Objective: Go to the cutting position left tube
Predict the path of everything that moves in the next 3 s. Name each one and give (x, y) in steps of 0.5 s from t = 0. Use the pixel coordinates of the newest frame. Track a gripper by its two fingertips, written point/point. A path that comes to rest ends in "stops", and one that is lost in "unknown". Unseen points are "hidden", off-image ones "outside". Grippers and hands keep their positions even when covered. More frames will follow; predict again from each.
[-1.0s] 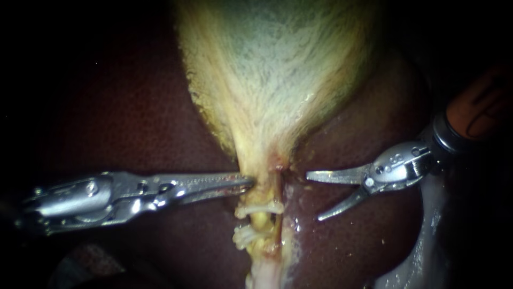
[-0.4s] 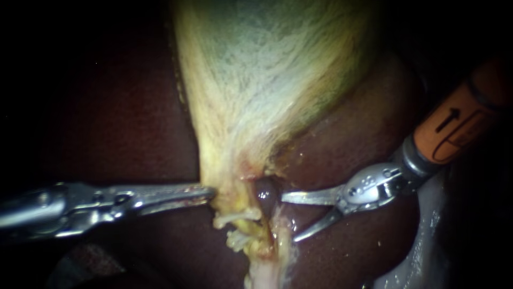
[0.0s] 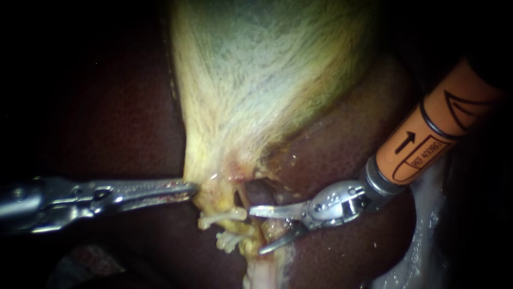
left gripper: (198, 190)/(193, 184) (198, 191)/(194, 185) (201, 190)/(196, 185) (205, 190)/(199, 184) (205, 189)/(200, 184) (204, 173)/(200, 168) (207, 176)/(202, 170)
right gripper: (249, 210)/(259, 252) (237, 206)/(244, 249) (226, 210)/(226, 252) (215, 215)/(208, 256) (210, 218)/(200, 258) (213, 222)/(204, 265) (213, 221)/(204, 262)

